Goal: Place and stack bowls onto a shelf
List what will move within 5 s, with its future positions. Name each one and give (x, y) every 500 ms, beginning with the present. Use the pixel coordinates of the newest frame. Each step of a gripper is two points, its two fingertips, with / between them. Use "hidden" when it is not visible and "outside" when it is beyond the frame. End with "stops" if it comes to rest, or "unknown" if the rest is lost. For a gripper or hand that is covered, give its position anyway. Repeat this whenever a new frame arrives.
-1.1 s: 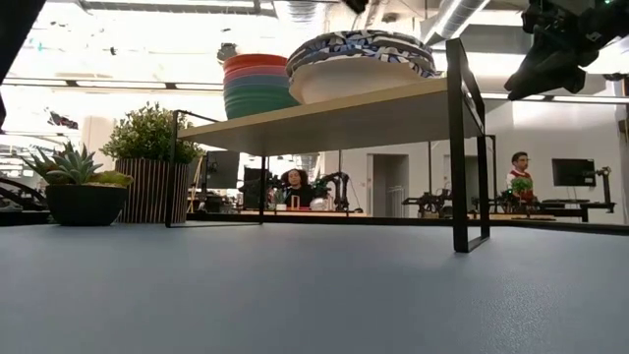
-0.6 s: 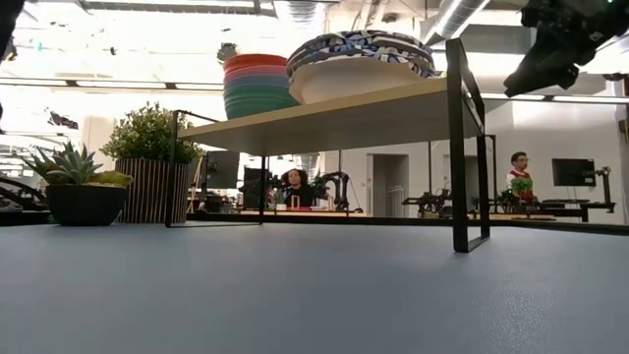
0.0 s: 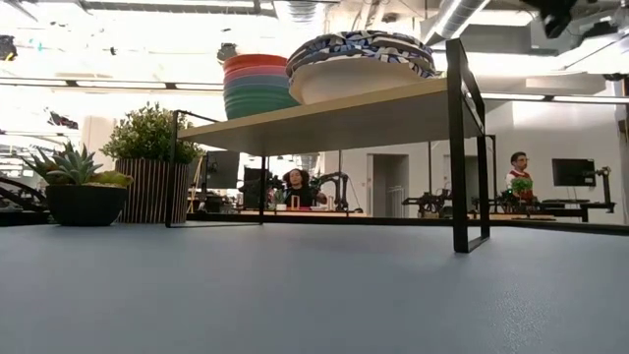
left gripper: outside outside (117, 0)/(95, 0) (126, 36)/(105, 21) (121, 57)/(99, 32) (104, 51)/(79, 27) (80, 53)/(45, 28) (59, 55)/(16, 30) stops
right gripper: outside (530, 7)/(545, 0) (514, 40)/(529, 18) (505, 75)/(522, 53) (502, 90)/(519, 70) (500, 92)/(516, 74) stops

